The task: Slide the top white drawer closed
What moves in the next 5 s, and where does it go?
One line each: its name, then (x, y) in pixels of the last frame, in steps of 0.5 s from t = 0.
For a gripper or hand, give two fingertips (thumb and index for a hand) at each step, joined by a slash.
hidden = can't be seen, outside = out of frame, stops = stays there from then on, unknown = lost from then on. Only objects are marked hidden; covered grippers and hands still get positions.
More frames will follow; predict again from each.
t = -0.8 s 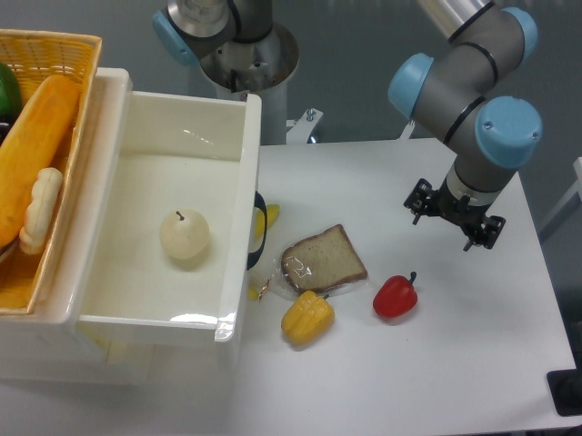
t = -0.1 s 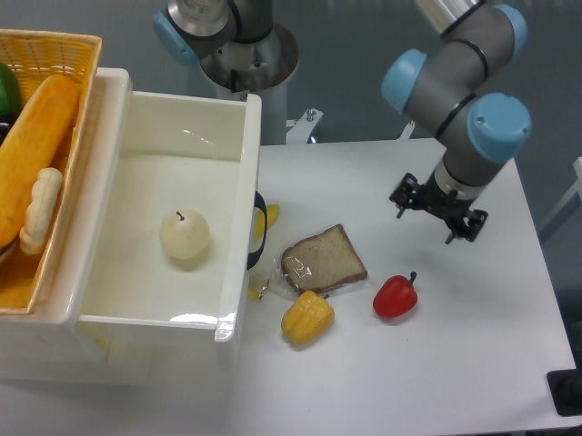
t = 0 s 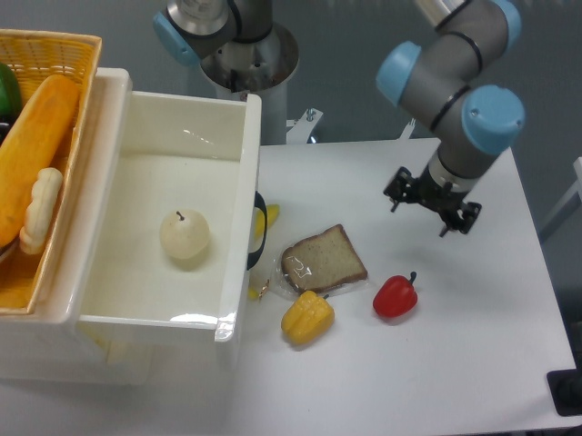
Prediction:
white drawer with black handle: (169, 214) (169, 214) (169, 214) (169, 214) (169, 214) (165, 213) (156, 212) (130, 211) (98, 210) (67, 209) (55, 212)
pale pear: (185, 235) (185, 235) (185, 235) (185, 235) (185, 235) (181, 234) (171, 233) (144, 232) (114, 231) hidden hidden
gripper: (440, 233)/(396, 210) (422, 214)/(375, 198) (370, 231)/(362, 229) (326, 226)/(325, 226) (280, 224)/(279, 224) (269, 222)/(269, 221) (259, 218)/(258, 218) (231, 215)/(230, 214) (197, 216)/(196, 215) (167, 216)/(166, 216) (152, 220)/(151, 220)

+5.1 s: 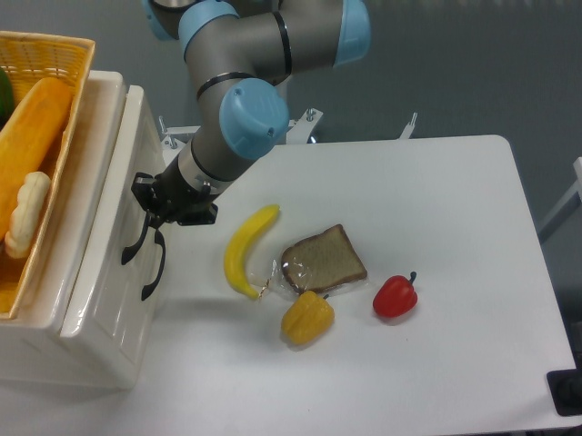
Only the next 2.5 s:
white drawer with black handle: (54, 213) (54, 213) (61, 213) (93, 214) (126, 215) (151, 216)
human hand: outside outside (131, 349)/(142, 323) (147, 303)/(165, 287) (164, 257)/(189, 251) (176, 222)/(207, 223)
gripper: (152, 221)/(151, 221) (224, 236)/(202, 230) (327, 231)/(291, 225) (410, 211)/(362, 210) (479, 200)/(426, 198) (514, 187)/(461, 173)

